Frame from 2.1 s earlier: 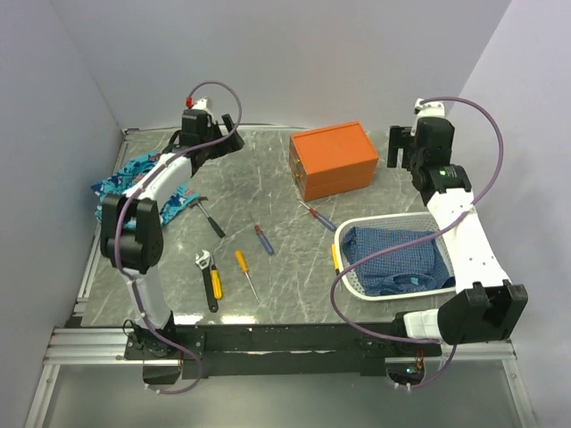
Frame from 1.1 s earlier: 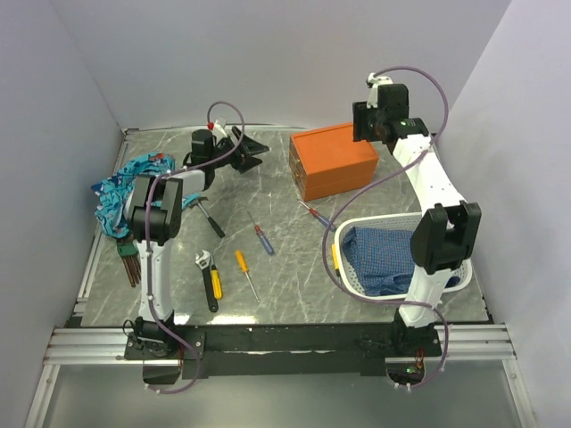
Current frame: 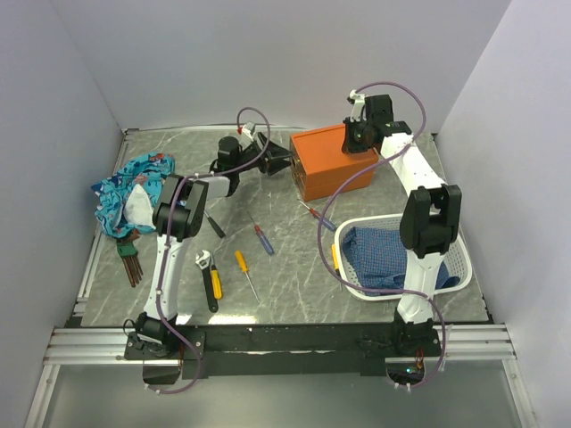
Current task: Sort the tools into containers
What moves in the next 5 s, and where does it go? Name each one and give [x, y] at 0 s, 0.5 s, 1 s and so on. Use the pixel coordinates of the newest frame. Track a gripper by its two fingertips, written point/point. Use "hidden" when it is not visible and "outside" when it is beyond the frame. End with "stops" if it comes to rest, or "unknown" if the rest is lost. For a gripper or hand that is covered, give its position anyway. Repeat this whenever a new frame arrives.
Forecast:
clear upper drawer: [328, 159] [328, 159] [326, 159] [315, 160] [302, 163] stops
blue and red screwdriver: [261, 235] [261, 235] [261, 235] [261, 235] [261, 235] [261, 235] [261, 235] [261, 235] [261, 235] [257, 231] [245, 199]
robot's left gripper: [291, 164]/[294, 154] [293, 164]/[296, 156] [295, 162]/[296, 158] [276, 166]/[277, 162] [260, 178]/[265, 166] [224, 194]/[239, 182] [192, 167]/[209, 154] [149, 177]/[171, 160] [134, 184]/[153, 165] [140, 184]/[157, 166] [141, 179]/[157, 161]
robot's right gripper: [344, 149]/[344, 149] [344, 150]/[344, 150] [344, 150]/[344, 150] [344, 150]/[344, 150] [344, 149]/[344, 149] [342, 149]/[344, 148] [278, 184]/[292, 174] [257, 248]/[272, 236] [255, 246]/[268, 237] [264, 245]/[268, 242] [252, 208]/[254, 205]

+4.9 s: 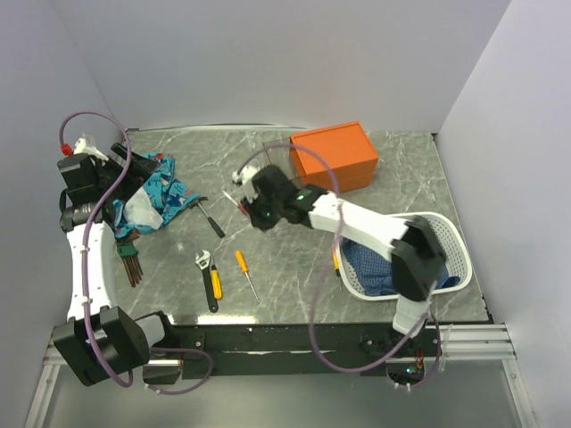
blue and red screwdriver: [242, 209] [267, 137] [275, 159] [282, 170] stops
yellow long-shaft screwdriver: [247, 275] [247, 275] [247, 275] [247, 275] [247, 275] [247, 275] [246, 265] [270, 152] [278, 152] [282, 156] hidden
robot's left gripper: [141, 181]/[157, 162] [143, 178]/[158, 160] [144, 183]/[159, 166] [144, 182]/[159, 164] [138, 189]/[153, 169] [123, 194]/[143, 174] [123, 195]/[144, 176] [131, 196]/[147, 177] [134, 197]/[150, 178] stops
robot's right gripper: [255, 221]/[257, 219] [276, 156]/[280, 153] [284, 164]/[287, 161] [286, 163]/[298, 154] [236, 248]/[247, 233] [233, 273]/[244, 262] [239, 258]/[239, 258] [260, 153]/[262, 152] [270, 144]/[272, 142] [275, 142]/[277, 140] [270, 152]/[282, 140]

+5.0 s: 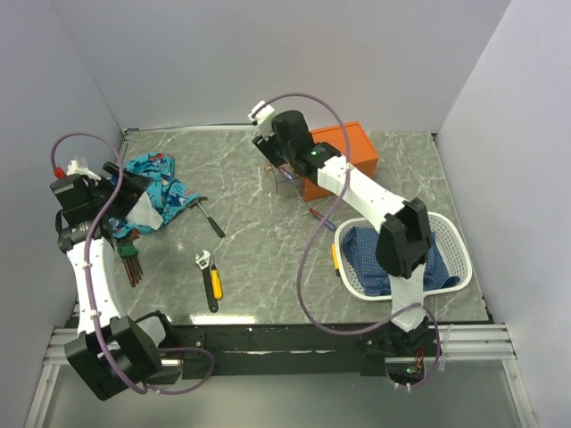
yellow and black screwdriver: [216, 277] [216, 277] [216, 277] [213, 277] [239, 249] [257, 184] [280, 155] [287, 163] stops
robot's left gripper: [136, 198]/[150, 179] [126, 195]/[141, 173] [115, 198]/[130, 176] [116, 201]/[129, 178] [115, 193]/[127, 169] [120, 184]/[131, 162] [125, 189]/[136, 167] [128, 185]/[139, 164] [165, 197]/[181, 180] [154, 199]/[171, 182] [141, 197]/[157, 179]
robot's right gripper: [269, 152]/[282, 140] [215, 259]/[225, 246] [213, 283]/[227, 273] [210, 287]/[219, 280] [245, 263]/[245, 263] [263, 178]/[265, 177] [283, 156]/[285, 154] [282, 156]/[295, 147] [311, 222]/[318, 209] [318, 228]/[325, 217] [326, 225]/[334, 214]

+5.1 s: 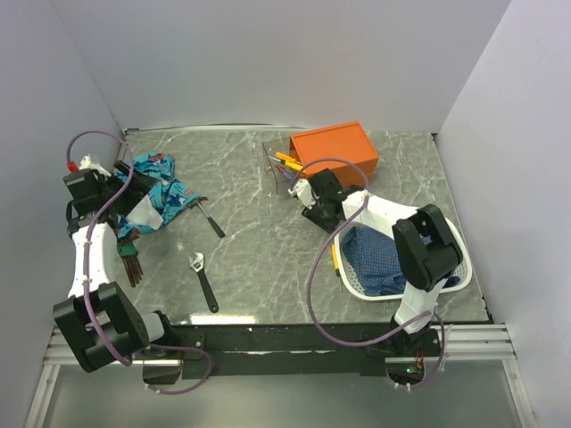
blue and red screwdriver: [319, 216] [319, 216] [313, 217] [305, 190] [284, 148] [284, 150] [288, 169] stops
robot's right gripper: [327, 225]/[335, 214] [323, 236]/[329, 227] [326, 234]/[329, 231] [334, 223]/[336, 219] [297, 160]/[301, 156] [297, 166]/[300, 163] [306, 179]/[315, 169] [324, 260]/[332, 250] [312, 259]/[323, 246] [325, 254]/[336, 239] [324, 260]/[332, 250]

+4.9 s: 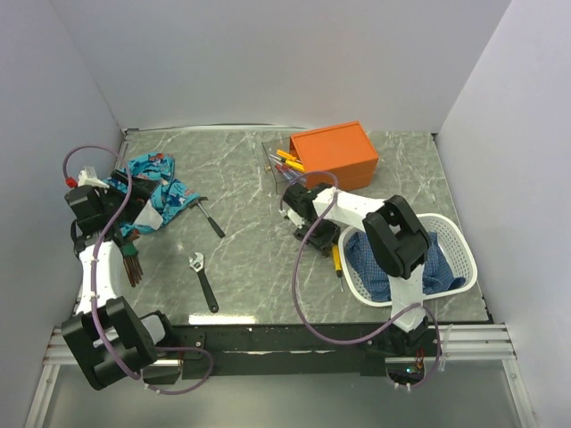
yellow and black screwdriver: [338, 266] [332, 277] [330, 279] [330, 279] [315, 266] [282, 218] [269, 156] [282, 158] [285, 162] stops
white plastic basket: [408, 259] [408, 259] [408, 259] [408, 259] [413, 255] [417, 251] stops
robot's left gripper: [144, 201]/[157, 182] [146, 200]/[158, 181] [147, 198]/[159, 179] [148, 195]/[160, 177] [148, 194]/[161, 175] [152, 188]/[164, 170] [161, 186]/[175, 169] [164, 188]/[178, 171] [195, 173]/[208, 161] [251, 169]/[251, 169] [280, 164]/[280, 164]
robot's right gripper: [325, 256]/[334, 244] [315, 264]/[318, 260] [278, 248]/[282, 241] [306, 273]/[313, 258] [322, 275]/[325, 269] [272, 221]/[274, 218] [264, 140]/[267, 137] [277, 143]/[279, 140] [278, 146]/[287, 136] [328, 128]/[328, 128] [324, 145]/[324, 145]

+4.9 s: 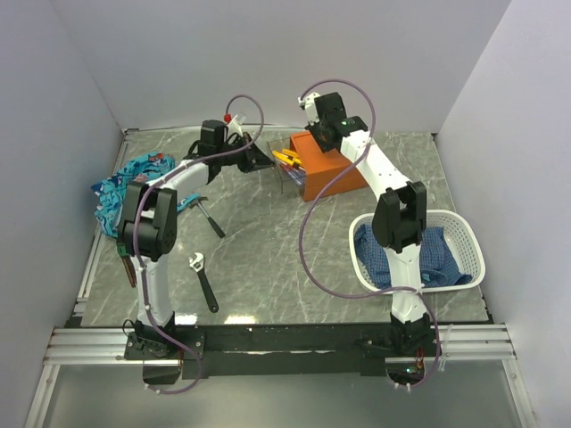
clear upper drawer: [307, 162] [327, 159] [331, 157] stops
clear lower drawer: [329, 173] [329, 173] [331, 172] [332, 171] [332, 171] [325, 172] [312, 174] [301, 176] [296, 177] stops
robot's left gripper: [275, 164]/[275, 164] [297, 165]/[297, 165] [293, 175]/[301, 169] [282, 176]/[288, 166] [290, 183]/[294, 173] [299, 181]/[301, 175] [293, 181]/[294, 177] [268, 186]/[270, 182] [247, 201]/[255, 190] [220, 208]/[237, 197] [190, 225]/[214, 225]
robot's right gripper: [326, 144]/[326, 144] [320, 146]/[320, 146] [319, 146]/[319, 146] [319, 146]/[319, 146] [319, 147]/[319, 147] [319, 147]/[319, 147] [319, 147]/[319, 147] [319, 147]/[319, 147] [318, 147]/[318, 147] [317, 148]/[317, 148] [316, 154]/[316, 154]

